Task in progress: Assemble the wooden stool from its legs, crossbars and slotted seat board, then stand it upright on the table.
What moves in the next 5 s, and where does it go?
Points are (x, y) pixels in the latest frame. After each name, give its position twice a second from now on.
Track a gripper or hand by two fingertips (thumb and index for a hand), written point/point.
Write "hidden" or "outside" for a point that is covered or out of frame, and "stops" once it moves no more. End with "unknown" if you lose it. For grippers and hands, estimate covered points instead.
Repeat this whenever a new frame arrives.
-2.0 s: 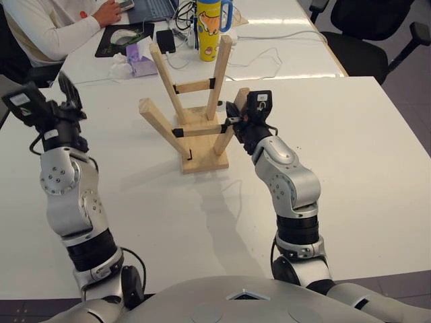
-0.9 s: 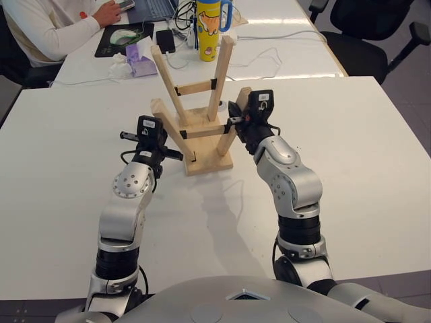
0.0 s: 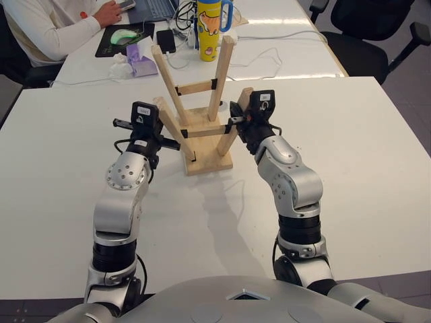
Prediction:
left gripper: (152, 110)/(154, 110) (103, 47)/(108, 46) outside (159, 74)/(164, 72) (161, 73)/(166, 71) (162, 71)/(168, 70) (154, 73)/(160, 71) (138, 77)/(147, 75) (133, 80)/(144, 78) outside (165, 63)/(178, 62)
right gripper: (231, 101)/(249, 97) (228, 102)/(246, 98) (228, 102)/(246, 98) (233, 102)/(251, 99) (234, 103)/(254, 100) (235, 103)/(256, 101) (239, 92)/(260, 90) (245, 72)/(266, 70) outside (238, 56)/(242, 55) (238, 56)/(243, 55)

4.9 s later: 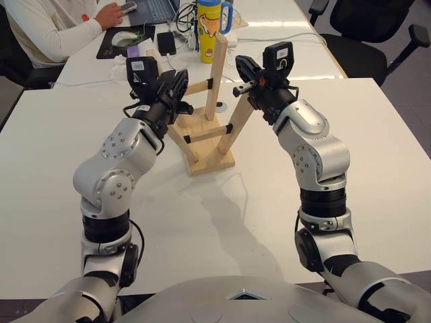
wooden stool: (203, 119) (204, 118) (203, 118) (203, 121) (202, 122) (211, 118) (188, 137) (188, 137) (190, 136) (199, 132) (204, 128)
smartphone: (124, 9) (124, 5) (123, 7) (125, 14) (122, 18) (123, 6) stops
left gripper: (174, 70)/(186, 69) (131, 36)/(144, 33) outside (172, 65)/(186, 67) (155, 64)/(168, 65) (96, 59)/(110, 57) (73, 53)/(88, 48) (59, 93)/(73, 88) (143, 176)/(150, 176) (158, 172)/(164, 172) (161, 166)/(167, 167)
right gripper: (236, 57)/(241, 56) (245, 54)/(250, 53) outside (246, 79)/(250, 78) (244, 76)/(248, 75) (271, 92)/(275, 91) (188, 159)/(189, 156) outside (256, 138)/(258, 135) (250, 153)/(252, 150) (270, 143)/(272, 140)
human hand: (120, 7)/(123, 12) (119, 3)/(123, 9) (119, 5)/(121, 10) (120, 12)/(123, 17) (119, 15)/(121, 22) (119, 5)/(122, 10) stops

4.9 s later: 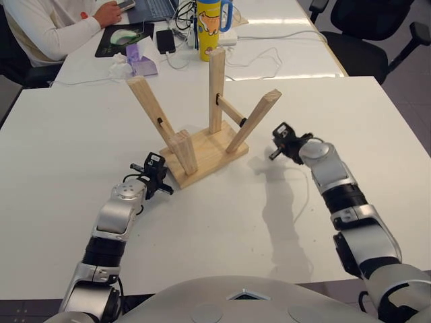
wooden stool: (203, 128) (206, 131) (208, 133) (209, 132) (211, 131) (213, 131) (210, 132) (205, 120) (201, 110) (187, 119) (189, 118)
left gripper: (161, 166)/(167, 168) (160, 165)/(166, 167) (160, 165)/(166, 167) (162, 168)/(168, 170) (165, 170)/(171, 172) (166, 169)/(172, 171) (163, 169)/(169, 171) (162, 147)/(168, 149) (158, 126)/(164, 127) (174, 101)/(181, 102) (115, 110)/(122, 111)
right gripper: (273, 141)/(275, 138) (259, 150)/(261, 148) (247, 159)/(249, 156) (245, 161)/(247, 159) (243, 164)/(245, 161) (264, 160)/(266, 157) (255, 160)/(257, 158) (250, 149)/(252, 147) (254, 131)/(256, 129) (235, 110)/(238, 107) (250, 134)/(253, 132)
human hand: (118, 5)/(121, 10) (118, 4)/(122, 10) (118, 3)/(121, 9) (114, 2)/(119, 7) (111, 1)/(118, 6) (107, 0)/(113, 4) stops

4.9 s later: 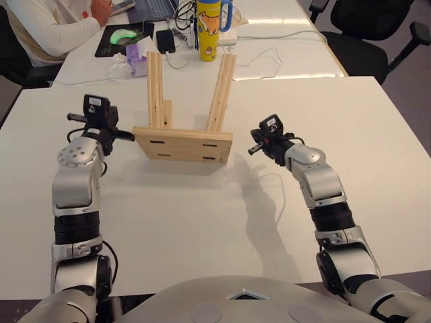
wooden stool: (187, 119) (200, 116) (207, 114) (211, 112) (218, 88) (197, 84) (180, 92) (174, 91) (164, 89) (160, 86) (156, 84)
left gripper: (108, 106)/(115, 106) (142, 129)/(147, 131) (156, 142)/(161, 144) (161, 143)/(166, 145) (164, 95)/(170, 96) (192, 57)/(199, 59) (182, 61)/(189, 63) (144, 80)/(151, 82) (140, 90)/(148, 93) (166, 77)/(179, 79) (187, 67)/(204, 70)
right gripper: (251, 132)/(253, 130) (249, 142)/(252, 139) (251, 148)/(253, 145) (253, 148)/(256, 145) (265, 123)/(268, 120) (248, 66)/(252, 63) (233, 43)/(237, 40) (236, 49)/(240, 46) (237, 51)/(241, 49) (239, 53)/(244, 52) (241, 55)/(246, 54)

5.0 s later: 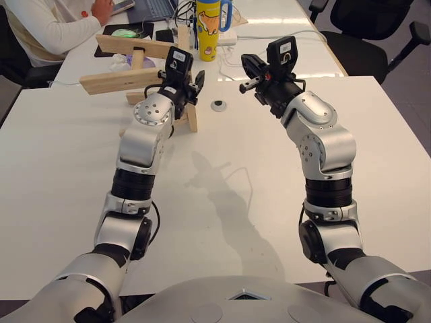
wooden stool: (156, 84) (157, 84) (159, 82) (157, 75) (143, 83) (131, 106) (123, 112) (125, 108) (127, 104) (132, 99) (140, 94)
left gripper: (187, 67)/(204, 70) (189, 62)/(200, 64) (190, 58)/(197, 59) (158, 34)/(166, 37) (92, 31)/(99, 31) (57, 80)/(60, 76) (50, 90)/(54, 86) (83, 98)/(87, 95) (115, 105)/(120, 103) (132, 115)/(137, 114) (138, 128)/(143, 127)
right gripper: (241, 55)/(246, 54) (240, 55)/(245, 53) (240, 54)/(244, 52) (247, 52)/(251, 51) (260, 49)/(264, 48) (264, 47)/(268, 46) (267, 48)/(271, 47) (274, 56)/(278, 55) (281, 64)/(285, 63) (283, 83)/(286, 82) (280, 110)/(284, 109)
human hand: (108, 0)/(113, 3) (109, 0)/(114, 3) (111, 0)/(116, 4) (113, 0)/(118, 5) outside (121, 3)/(123, 10) (116, 7)/(119, 13) (120, 19)/(126, 20) (123, 32)/(133, 27) (126, 38)/(136, 30) (128, 39)/(136, 32)

